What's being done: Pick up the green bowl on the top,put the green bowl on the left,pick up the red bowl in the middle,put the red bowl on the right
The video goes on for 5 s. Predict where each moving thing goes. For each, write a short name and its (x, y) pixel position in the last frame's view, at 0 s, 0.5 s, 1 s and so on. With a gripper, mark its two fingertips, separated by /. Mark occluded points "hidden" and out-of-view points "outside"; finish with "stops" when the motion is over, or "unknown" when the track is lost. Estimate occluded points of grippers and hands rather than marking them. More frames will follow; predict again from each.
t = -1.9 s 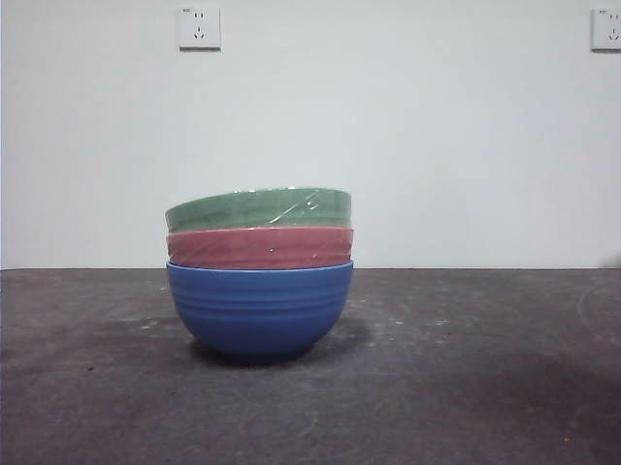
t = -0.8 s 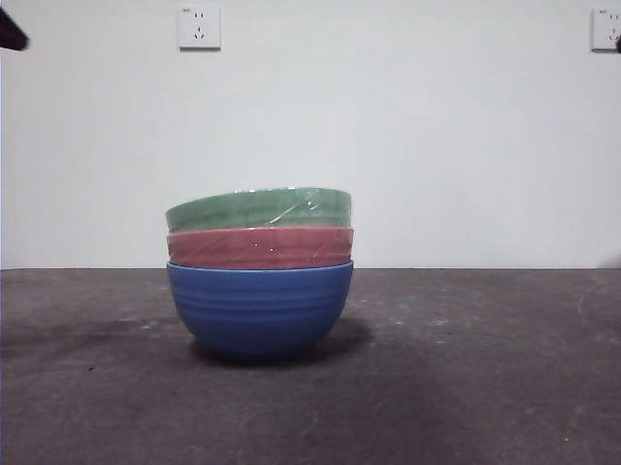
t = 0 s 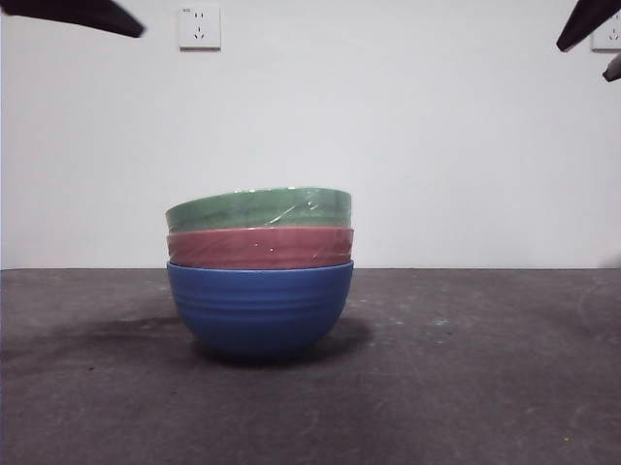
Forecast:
green bowl: (260, 243) (260, 243) (245, 243) (227, 127) (92, 171) (34, 308) (37, 332) stops
red bowl: (260, 277) (260, 277) (248, 274) (254, 276) (256, 277) (256, 277) (256, 277) (256, 277) (256, 277) (256, 277) (264, 274)
left gripper: (145, 29)/(137, 36) (275, 152)/(242, 166) (290, 205)/(276, 203) (270, 85)/(261, 79) (135, 136)/(126, 131) (89, 278)/(78, 273) (96, 306)/(65, 304) (48, 15)/(2, 31) outside outside outside
right gripper: (561, 47)/(606, 78) (551, 52)/(599, 85) (555, 58)/(602, 93) (556, 60)/(604, 95) (554, 58)/(601, 92) (553, 57)/(600, 91) (529, 37)/(571, 74) (351, 1)/(374, 28) (241, 172)/(270, 177) (202, 244)/(217, 241) (210, 259)/(222, 251)

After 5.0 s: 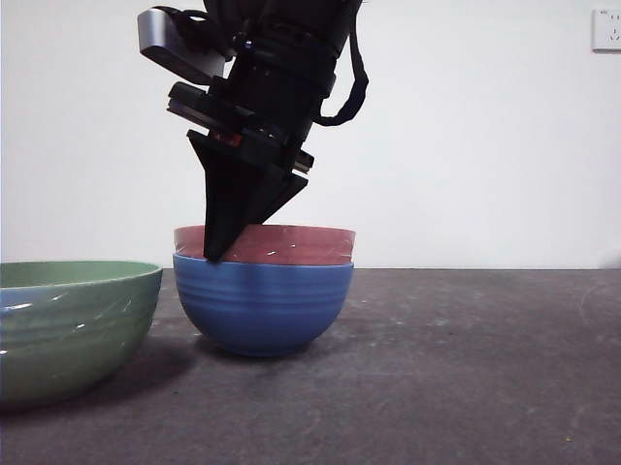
red bowl: (264, 274) (306, 186) (548, 147) (520, 259) (508, 307) stops
right gripper: (211, 260)/(222, 252) (252, 168)/(264, 162) (488, 137)/(500, 131) (444, 246)/(456, 240) (437, 133)/(464, 134) outside outside outside outside outside outside

